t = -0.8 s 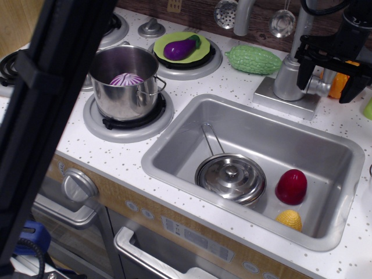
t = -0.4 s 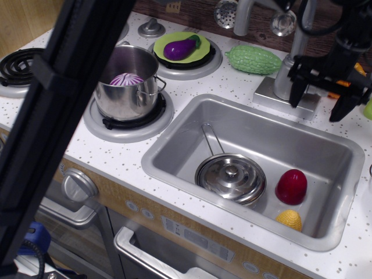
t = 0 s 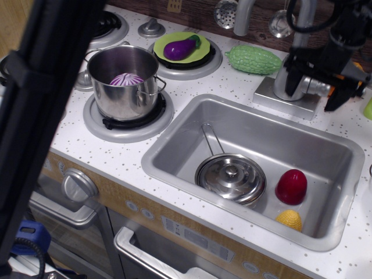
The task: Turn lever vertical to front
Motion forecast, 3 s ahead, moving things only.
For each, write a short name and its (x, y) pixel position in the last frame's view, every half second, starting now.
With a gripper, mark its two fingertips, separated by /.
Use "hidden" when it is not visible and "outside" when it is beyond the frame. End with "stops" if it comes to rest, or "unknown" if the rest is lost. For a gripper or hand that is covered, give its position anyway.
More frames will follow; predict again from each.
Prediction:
grey faucet lever: (329, 74) (329, 74) (330, 73) (330, 72) (329, 76) (326, 85) (323, 94)
black robot gripper: (289, 96)/(327, 110) (302, 78)/(341, 93) (310, 71)/(343, 84) (319, 64)/(346, 74) (321, 66)/(345, 74) (315, 81)/(339, 88) (309, 96)/(333, 102)

